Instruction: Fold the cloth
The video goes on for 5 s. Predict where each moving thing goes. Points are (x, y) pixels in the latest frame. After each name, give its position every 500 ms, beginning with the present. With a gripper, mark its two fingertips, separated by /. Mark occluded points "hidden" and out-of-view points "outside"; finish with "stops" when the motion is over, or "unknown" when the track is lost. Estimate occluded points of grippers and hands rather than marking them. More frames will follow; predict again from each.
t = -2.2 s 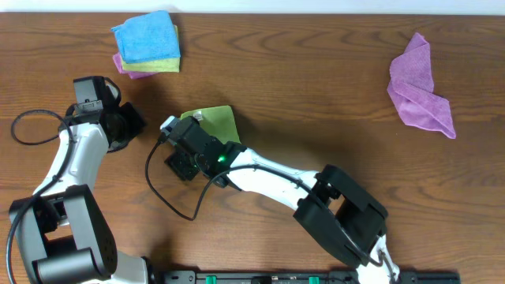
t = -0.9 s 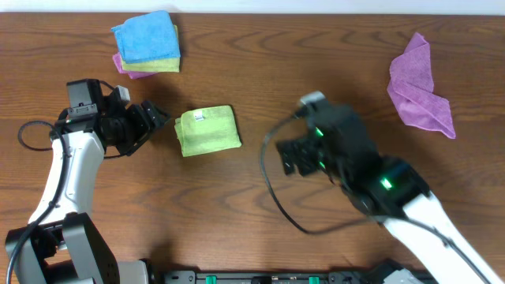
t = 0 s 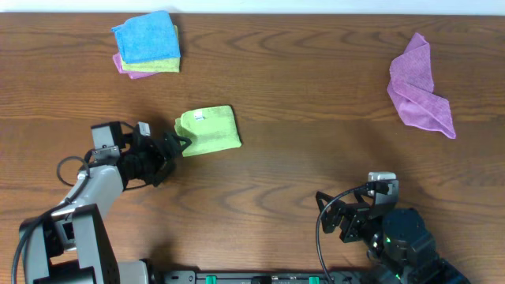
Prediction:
green cloth: (208, 131) (208, 131) (210, 128) (211, 116) (200, 30) (167, 6) (158, 9) (160, 22) (156, 26) (150, 26) (144, 27)
robot's left gripper: (175, 164)/(190, 142) (189, 157)/(207, 136) (189, 150)/(203, 132) (201, 126)/(201, 126) (188, 25)/(189, 24) (155, 5)/(155, 4) (145, 9)/(145, 8) (151, 33)/(151, 32) (127, 40)/(129, 36) (126, 51)/(136, 25) (105, 50)/(122, 23)

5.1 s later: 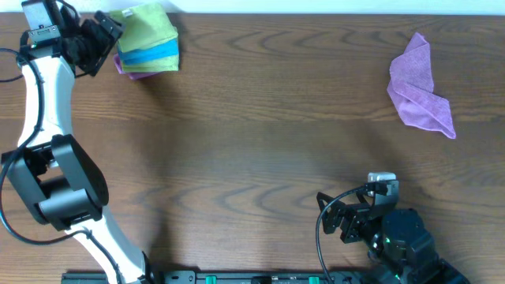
robot's left gripper: (105, 55)/(124, 29) (111, 56)/(142, 37) (115, 71)/(147, 51) (109, 77)/(148, 65) (106, 120)/(149, 115) (120, 162)/(161, 160) (129, 183)/(168, 182) (137, 192)/(174, 192) (134, 197)/(172, 196) stops

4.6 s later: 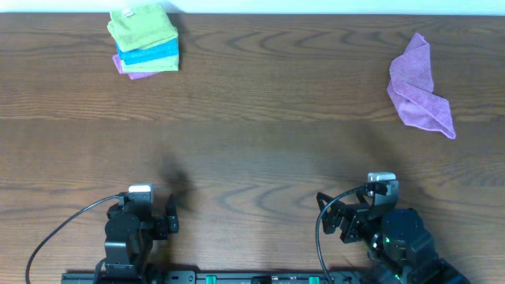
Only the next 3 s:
robot's right gripper: (319, 195)/(355, 191) (325, 192)/(362, 191) (348, 181)/(387, 185) (355, 185)/(395, 189) (355, 191)/(395, 194) stops

